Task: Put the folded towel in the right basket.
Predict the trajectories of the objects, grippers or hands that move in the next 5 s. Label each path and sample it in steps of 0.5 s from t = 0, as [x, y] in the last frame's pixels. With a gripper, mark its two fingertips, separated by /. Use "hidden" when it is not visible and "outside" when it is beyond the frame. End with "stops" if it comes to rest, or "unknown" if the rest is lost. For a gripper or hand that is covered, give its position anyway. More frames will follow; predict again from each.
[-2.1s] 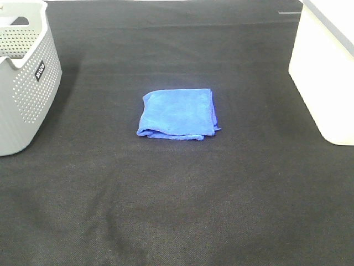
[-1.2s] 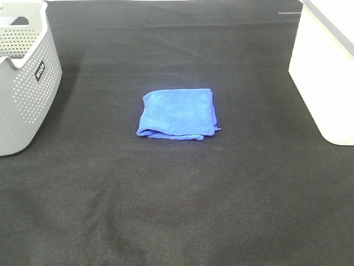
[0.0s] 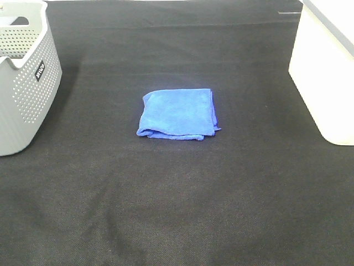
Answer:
folded blue towel: [178, 114] [178, 114] [178, 114] [178, 114] [178, 114] [178, 114] [178, 114] [178, 114] [178, 114] [174, 114] [169, 114]
black robot gripper: outside outside outside outside outside outside [259, 55]/[304, 74] [211, 79]/[245, 94] [201, 98]/[233, 112] [184, 107]/[205, 116] [172, 117]/[175, 118]

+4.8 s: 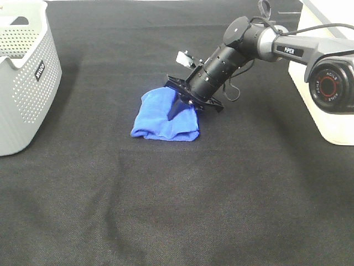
folded blue towel: [166, 115] [177, 107] [243, 12] hidden hidden hidden hidden hidden hidden hidden hidden
black robot gripper: [169, 119]/[172, 120] [176, 115]/[180, 116] outside outside outside outside outside outside outside outside outside

